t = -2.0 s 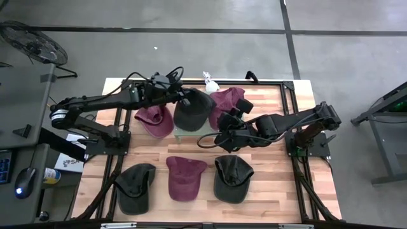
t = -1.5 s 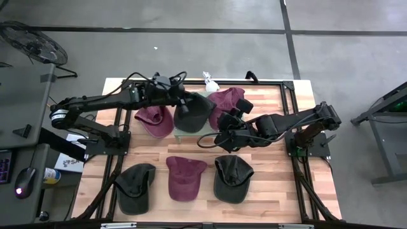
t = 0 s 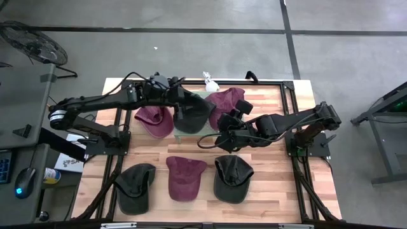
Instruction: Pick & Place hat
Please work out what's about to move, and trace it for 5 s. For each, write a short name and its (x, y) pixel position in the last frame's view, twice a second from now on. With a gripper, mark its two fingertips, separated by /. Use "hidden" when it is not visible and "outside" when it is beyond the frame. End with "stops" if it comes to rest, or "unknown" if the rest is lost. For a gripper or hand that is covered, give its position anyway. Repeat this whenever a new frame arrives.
robot's left gripper: (194, 95)/(196, 106) (193, 89)/(195, 102) (192, 85)/(195, 97) (182, 83)/(185, 95) (162, 109)/(162, 120) (160, 112)/(161, 123) (161, 124)/(162, 135) (164, 125)/(164, 134) (165, 122)/(167, 131) (170, 117)/(172, 126) (172, 115)/(174, 124)

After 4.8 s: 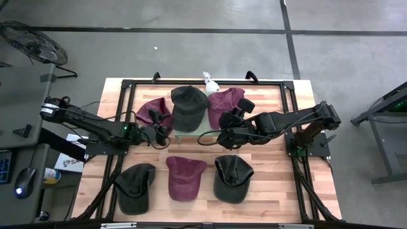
dark gray cap: (189, 109) (190, 108) (193, 110) (197, 109) (198, 104) (199, 100) (205, 105) (207, 105) (206, 107) stops
maroon cap: (225, 109) (225, 109) (232, 113) (234, 115) stops
robot's left gripper: (171, 115)/(173, 125) (173, 117)/(174, 122) (174, 116)/(174, 118) (176, 108)/(176, 109) (172, 102)/(172, 102) (176, 106)/(176, 106) (187, 113)/(188, 113) (188, 112)/(189, 112) (188, 114)/(191, 117) (189, 127)/(191, 130) (174, 112)/(178, 116)
robot's right gripper: (222, 118)/(225, 112) (222, 118)/(225, 112) (222, 116)/(226, 110) (222, 116)/(226, 110) (222, 112)/(227, 106) (223, 109)/(228, 104) (223, 110)/(228, 104) (223, 112)/(228, 106) (223, 114)/(227, 108) (223, 116)/(227, 110) (232, 120)/(236, 115)

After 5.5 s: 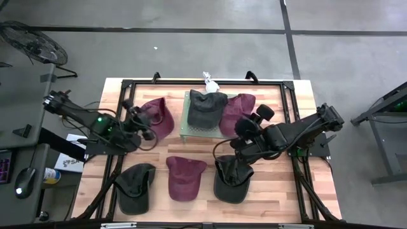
maroon cap: (155, 118) (155, 118) (155, 118) (155, 118) (155, 118) (155, 118) (155, 119) (154, 120) (155, 117) (158, 97) (176, 75)
robot's left gripper: (153, 105)/(156, 111) (141, 98)/(146, 103) (156, 92)/(159, 97) (160, 85)/(164, 85) (159, 91)/(163, 91) (157, 95)/(166, 95) (161, 101)/(169, 102) (163, 104)/(165, 104) (163, 102)/(163, 102) (160, 82)/(161, 82) (166, 53)/(166, 53)
robot's right gripper: (239, 118)/(243, 112) (258, 90)/(264, 86) (268, 74)/(273, 71) (272, 76)/(277, 74) (274, 85)/(279, 82) (273, 86)/(279, 84) (271, 87)/(277, 85) (271, 87)/(277, 85) (270, 88)/(276, 86) (269, 90)/(275, 87) (263, 88)/(267, 84)

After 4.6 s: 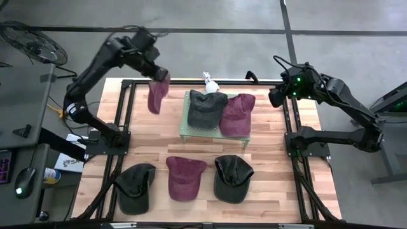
maroon cap: (158, 93) (181, 71) (199, 76) (212, 98) (216, 108) (215, 109) (214, 111) (214, 111) (220, 108) (238, 101) (242, 96)
robot's left gripper: (160, 76)/(160, 76) (172, 50)/(172, 50) (194, 63)/(194, 63) (213, 87)/(213, 87) (214, 98)/(214, 98) (214, 98)/(214, 98) (213, 98)/(213, 98) (213, 98)/(213, 98) (213, 91)/(213, 98) (201, 78)/(202, 88) (166, 63)/(171, 73)
robot's right gripper: (269, 90)/(274, 87) (259, 87)/(263, 82) (253, 81)/(255, 71) (255, 83)/(255, 70) (244, 91)/(242, 80) (233, 94)/(231, 83) (233, 96)/(231, 86) (232, 93)/(231, 90) (236, 91)/(236, 89) (255, 81)/(254, 78) (247, 82)/(247, 80)

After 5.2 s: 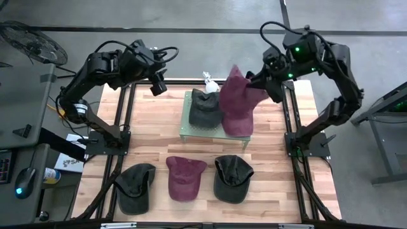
maroon cap: (242, 93) (243, 106) (243, 114) (241, 117) (241, 118) (245, 117) (259, 122) (253, 122) (247, 120) (245, 116) (243, 114)
robot's right gripper: (247, 87)/(247, 85) (250, 102)/(250, 100) (249, 106)/(249, 104) (249, 109)/(248, 107) (248, 105)/(247, 103) (255, 104)/(254, 102) (266, 111)/(266, 109) (264, 113)/(263, 111) (258, 112)/(257, 110) (254, 106)/(253, 104) (251, 103)/(250, 101)

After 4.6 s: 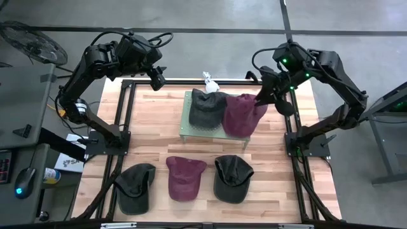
robot's left gripper: (160, 59)/(165, 67) (160, 59)/(165, 67) (160, 59)/(165, 68) (160, 59)/(165, 68) (160, 59)/(165, 68) (160, 62)/(165, 71) (171, 68)/(175, 77) (174, 68)/(177, 77) (176, 67)/(180, 76) (185, 67)/(188, 76) (201, 85)/(201, 93)
robot's right gripper: (254, 105)/(253, 103) (249, 103)/(248, 101) (245, 93)/(244, 89) (240, 84)/(240, 75) (237, 82)/(239, 76) (239, 81)/(241, 76) (245, 86)/(248, 82) (262, 89)/(264, 88) (270, 101)/(270, 101) (255, 104)/(255, 104) (255, 104)/(255, 104)

